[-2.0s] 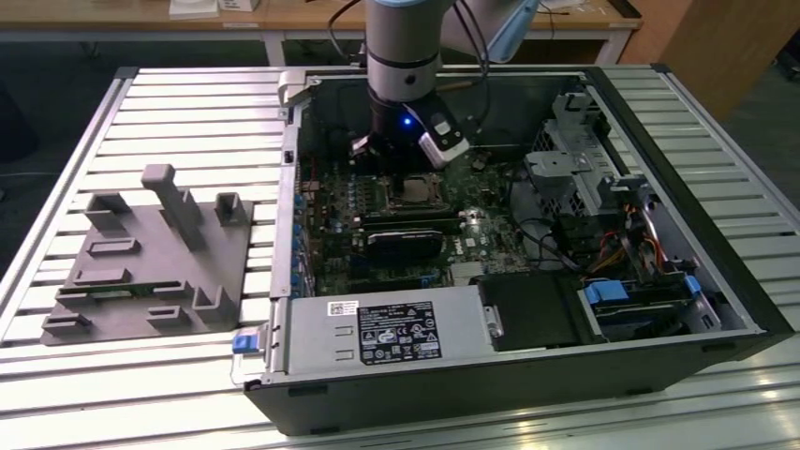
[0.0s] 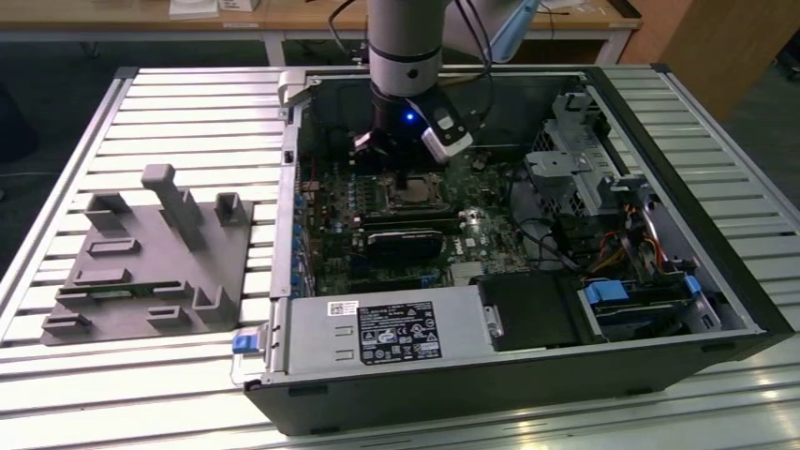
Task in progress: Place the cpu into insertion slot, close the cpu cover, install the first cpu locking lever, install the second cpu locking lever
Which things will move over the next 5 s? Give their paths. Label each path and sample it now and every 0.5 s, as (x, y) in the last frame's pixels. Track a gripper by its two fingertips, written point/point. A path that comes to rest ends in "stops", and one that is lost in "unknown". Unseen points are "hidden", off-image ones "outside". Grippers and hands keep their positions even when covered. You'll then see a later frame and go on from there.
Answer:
gripper: (402, 192)/(401, 192) (409, 191)/(409, 191) (416, 191)/(415, 191) (416, 189)/(416, 189) (417, 185)/(416, 185) (417, 183)/(417, 183) (417, 183)/(417, 183) (417, 183)/(417, 183) (417, 183)/(417, 183) (418, 181)/(417, 181) (418, 176)/(418, 176)

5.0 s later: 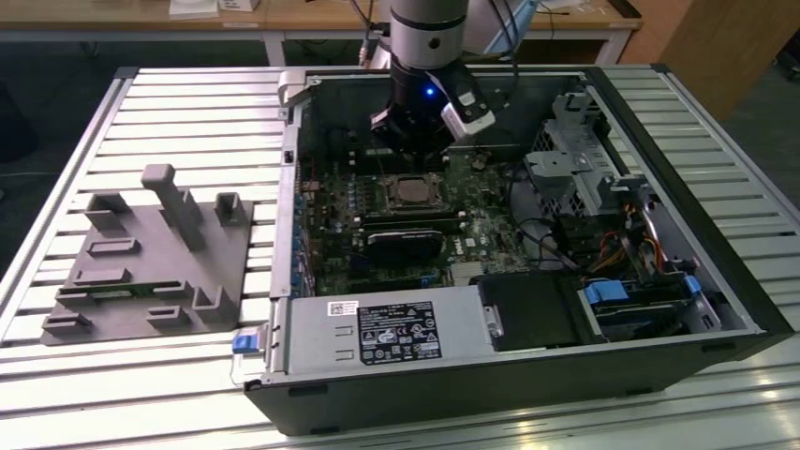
gripper: (418, 176)/(418, 176) (419, 171)/(418, 171) (419, 169)/(419, 169) (416, 169)/(416, 169) (408, 169)/(408, 169) (398, 170)/(398, 170) (387, 171)/(387, 171) (380, 170)/(380, 170) (373, 168)/(373, 168) (368, 163)/(368, 163) (366, 156)/(366, 156)

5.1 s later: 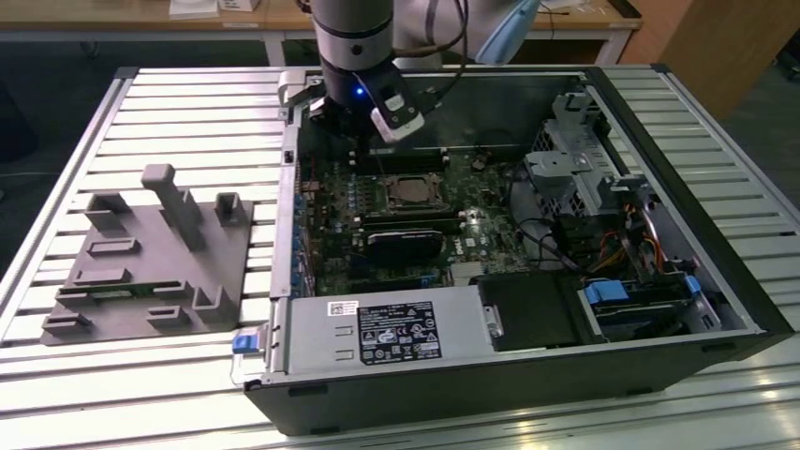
metal cpu locking lever: (380, 162) (381, 162) (381, 161) (382, 161) (384, 160) (390, 162) (396, 164) (402, 165) stops
gripper: (366, 156)/(365, 156) (366, 156)/(365, 156) (367, 157)/(366, 157) (370, 157)/(370, 157) (376, 157)/(375, 157) (383, 156)/(383, 156) (391, 156)/(390, 156) (394, 155)/(394, 155) (394, 155)/(394, 155) (400, 157)/(400, 157) (406, 158)/(405, 158)

